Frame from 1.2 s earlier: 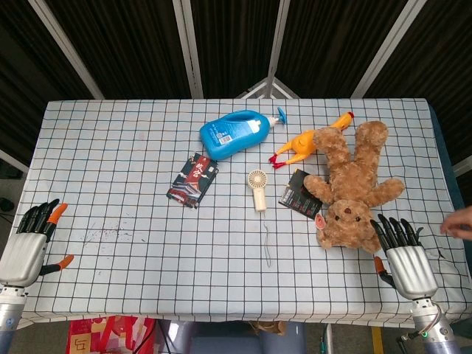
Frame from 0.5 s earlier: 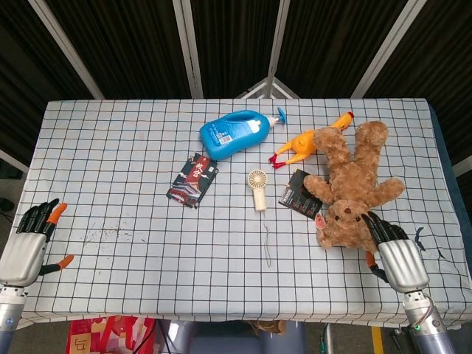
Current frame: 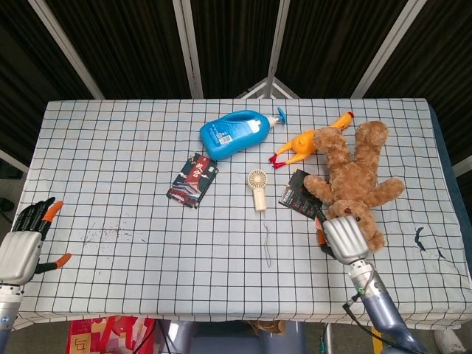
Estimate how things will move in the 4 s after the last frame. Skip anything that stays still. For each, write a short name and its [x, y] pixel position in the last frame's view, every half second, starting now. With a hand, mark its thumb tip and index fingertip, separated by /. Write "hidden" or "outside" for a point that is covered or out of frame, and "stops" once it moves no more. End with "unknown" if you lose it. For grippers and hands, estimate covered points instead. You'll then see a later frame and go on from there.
right robot hand: [319, 230]/[316, 208] [288, 225]/[280, 200] [271, 219]/[262, 194] [267, 216]/[258, 191] [267, 214]/[260, 190] [268, 216]/[260, 189] [267, 217]/[259, 190] [267, 216]/[259, 192] [288, 212]/[277, 181]

